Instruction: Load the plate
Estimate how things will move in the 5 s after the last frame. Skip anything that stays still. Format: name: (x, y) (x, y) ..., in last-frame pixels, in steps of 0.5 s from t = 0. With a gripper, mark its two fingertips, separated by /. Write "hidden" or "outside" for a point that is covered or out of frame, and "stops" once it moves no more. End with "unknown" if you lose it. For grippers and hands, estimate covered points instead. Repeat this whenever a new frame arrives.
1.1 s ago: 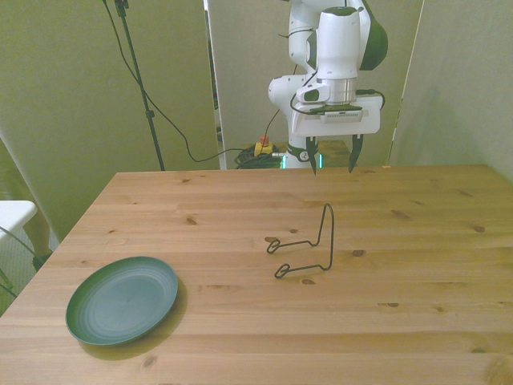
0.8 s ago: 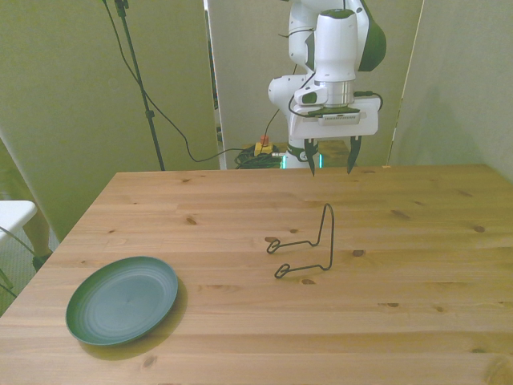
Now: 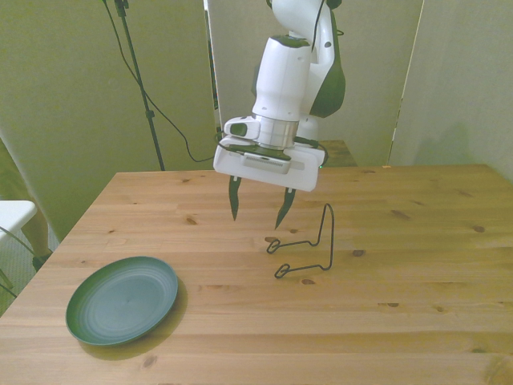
teal round plate: (122, 301) (122, 301) (122, 301) (122, 301) (122, 301) (122, 301) (120, 300) (117, 299) (114, 299) (125, 283) (168, 252)
robot gripper: (235, 221)/(275, 229) (189, 241)/(232, 256) (170, 255)/(212, 272) (165, 259)/(208, 276) (151, 269)/(194, 287) (142, 279)/(184, 300) (145, 285)/(181, 303) (151, 288)/(175, 300) (158, 292)/(169, 297) (166, 287)/(171, 288) (207, 248)/(211, 251)

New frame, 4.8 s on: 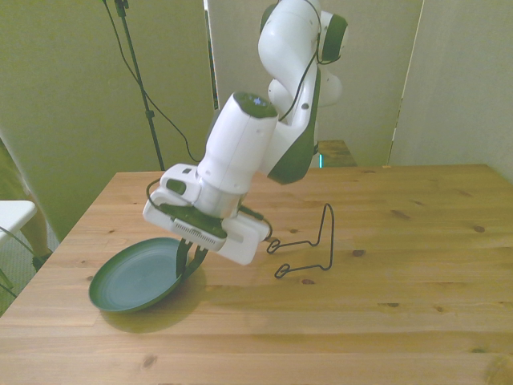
teal round plate: (139, 275) (212, 217) (273, 181) (288, 174) (302, 177) (310, 190) (317, 201) (316, 211) (314, 217) (313, 221) (312, 225)
robot gripper: (177, 278)/(181, 281) (252, 203)/(256, 205) (308, 158)/(312, 156) (321, 148)/(324, 145) (333, 147)/(337, 144) (339, 157)/(342, 154) (341, 165)/(344, 162) (336, 174)/(339, 172) (333, 180)/(337, 175) (329, 184)/(337, 176) (327, 187)/(337, 176)

